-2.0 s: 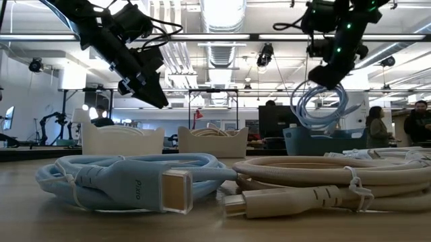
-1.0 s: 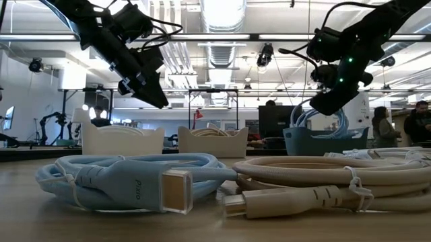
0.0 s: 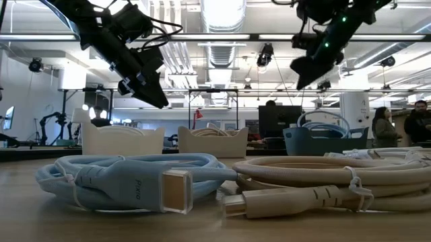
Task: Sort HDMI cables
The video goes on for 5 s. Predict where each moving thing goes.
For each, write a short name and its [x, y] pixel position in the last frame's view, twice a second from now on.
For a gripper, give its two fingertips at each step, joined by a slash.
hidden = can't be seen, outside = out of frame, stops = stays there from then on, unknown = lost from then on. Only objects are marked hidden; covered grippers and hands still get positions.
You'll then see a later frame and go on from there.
white coiled HDMI cable: [374, 158] [374, 158] [374, 158] [374, 158] [371, 159] [323, 126] [267, 70] [243, 54] [237, 50] [232, 42] [229, 40]
robot's left gripper: [160, 106]/[165, 105] [161, 106]/[166, 104] [161, 106]/[166, 104] [161, 106]/[166, 104] [161, 106]/[166, 104] [168, 101]/[172, 98] [194, 57]/[190, 52] [202, 35]/[198, 30] [203, 36]/[197, 29] [205, 37]/[199, 30] [213, 40]/[208, 34]
robot's right gripper: [299, 90]/[305, 86] [286, 89]/[289, 91] [341, 134]/[348, 134] [362, 158]/[369, 155] [364, 167]/[367, 165] [316, 115]/[317, 117] [269, 32]/[267, 38] [248, 10]/[245, 17] [247, 8]/[244, 15] [240, 2]/[238, 10] outside/[231, 2]

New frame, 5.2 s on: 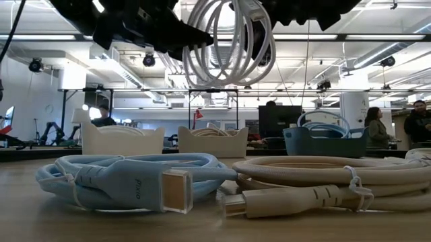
white coiled HDMI cable: [229, 40] [222, 54] [191, 70] [146, 88] [122, 108] [116, 124] [117, 131] stops
robot's left gripper: [212, 41]/[211, 40] [210, 55]/[210, 55] [185, 73]/[185, 73] [123, 73]/[123, 73] [110, 99]/[111, 99] [108, 103]/[113, 107] [112, 93]/[118, 99] [123, 101]/[129, 104] [129, 102]/[135, 104] [129, 102]/[135, 104] [156, 104]/[159, 101]
robot's right gripper: outside/[232, 4] [238, 13]/[233, 32] [254, 43]/[250, 61] [255, 45]/[251, 63] [255, 45]/[251, 64] [256, 46]/[252, 64] [256, 46]/[252, 64] [254, 76]/[251, 92] [293, 120]/[282, 140] [286, 133]/[274, 148] [291, 171]/[280, 173]

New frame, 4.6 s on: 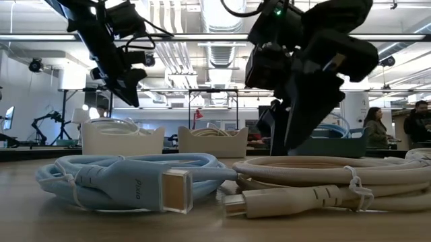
beige coiled HDMI cable: [333, 184] [333, 183] [286, 144] [226, 103] [215, 110] [215, 120] [215, 129] [215, 133] stops
light blue coiled HDMI cable: [133, 182] [133, 182] [124, 175] [104, 164] stops
robot's left gripper: [129, 102]/[135, 105] [169, 93]/[170, 86] [175, 83]/[175, 76] [178, 80]/[179, 74] [178, 81]/[179, 76] [178, 81]/[179, 77] [176, 85]/[177, 81] stops
robot's right gripper: [287, 143]/[275, 155] [288, 176]/[279, 176] [256, 134]/[256, 134] [232, 90]/[233, 89] [226, 103]/[227, 103] [222, 121]/[226, 119] [220, 114]/[227, 111] [256, 92]/[262, 91] [344, 110]/[352, 116] outside outside

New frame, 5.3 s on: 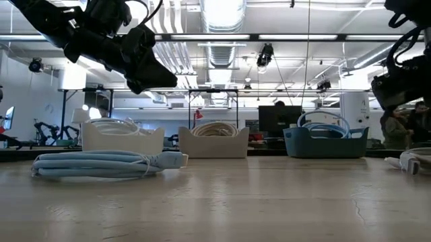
beige coiled HDMI cable: [419, 161] [354, 115] [239, 66] [216, 100] [212, 122] [211, 127] stops
light blue coiled HDMI cable: [104, 164] [104, 164] [104, 164] [104, 164] [104, 164] [104, 164] [104, 164] [104, 164] [101, 165] [110, 165] [179, 135]
robot's left gripper: [176, 85]/[177, 81] [177, 84]/[178, 79] [177, 84]/[178, 79] [177, 84]/[178, 80] [174, 89]/[175, 85] [174, 90]/[175, 85] [165, 101]/[166, 97] [141, 113]/[137, 107] [126, 154]/[120, 149] [141, 161]/[137, 161] [187, 117]/[187, 117]
robot's right gripper: outside [371, 113]/[369, 114] [226, 63]/[226, 63] [207, 110]/[208, 109] [198, 132]/[200, 131] [200, 130]/[204, 128] [214, 114]/[220, 113] [223, 89]/[228, 90] [248, 107]/[252, 110] [239, 105]/[242, 110] [217, 82]/[221, 88]

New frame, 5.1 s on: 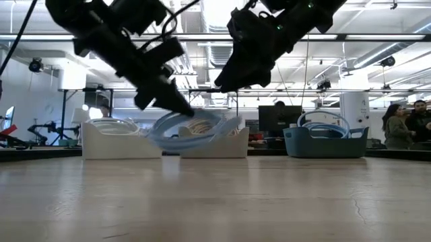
light blue coiled HDMI cable: [190, 130] [202, 121] [202, 121] [206, 115] [209, 110] [219, 105] [253, 97] [287, 89] [306, 100] [314, 120] [315, 124]
robot's left gripper: [191, 112]/[191, 112] [206, 95]/[206, 95] [202, 99]/[203, 99] [209, 89]/[209, 89] [213, 81]/[213, 82] [215, 78]/[215, 78] [208, 81]/[210, 83] [202, 84]/[205, 87] stops
robot's right gripper: [218, 84]/[222, 90] [226, 96]/[230, 99] [224, 92]/[229, 95] [226, 95]/[230, 98] [226, 95]/[230, 98] [228, 96]/[229, 97] [243, 106]/[244, 106] [293, 74]/[294, 74] [327, 91]/[329, 91] [323, 109]/[324, 108] [320, 114]/[323, 113]

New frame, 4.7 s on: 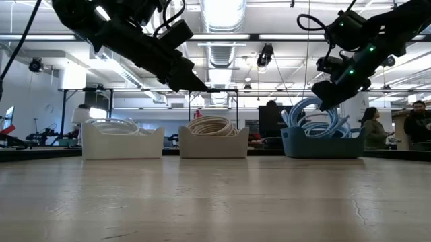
light blue coiled HDMI cable: [315, 121] [315, 126] [319, 133] stops
robot's left gripper: [201, 86]/[204, 88] [201, 87]/[204, 89] [202, 87]/[205, 89] [202, 77]/[205, 79] [172, 43]/[174, 41] [142, 47]/[143, 44] [125, 46]/[125, 43] [116, 47]/[116, 44] [114, 67]/[113, 66] [112, 74]/[113, 73] [112, 76]/[113, 74]
robot's right gripper: [323, 110]/[324, 109] [322, 115]/[326, 113] [325, 104]/[332, 100] [286, 76]/[289, 79] [288, 34]/[287, 37] [312, 41]/[310, 43] [348, 19]/[343, 22] [359, 28]/[354, 31] [358, 39]/[353, 41] [355, 48]/[350, 50] [356, 48]/[349, 51]

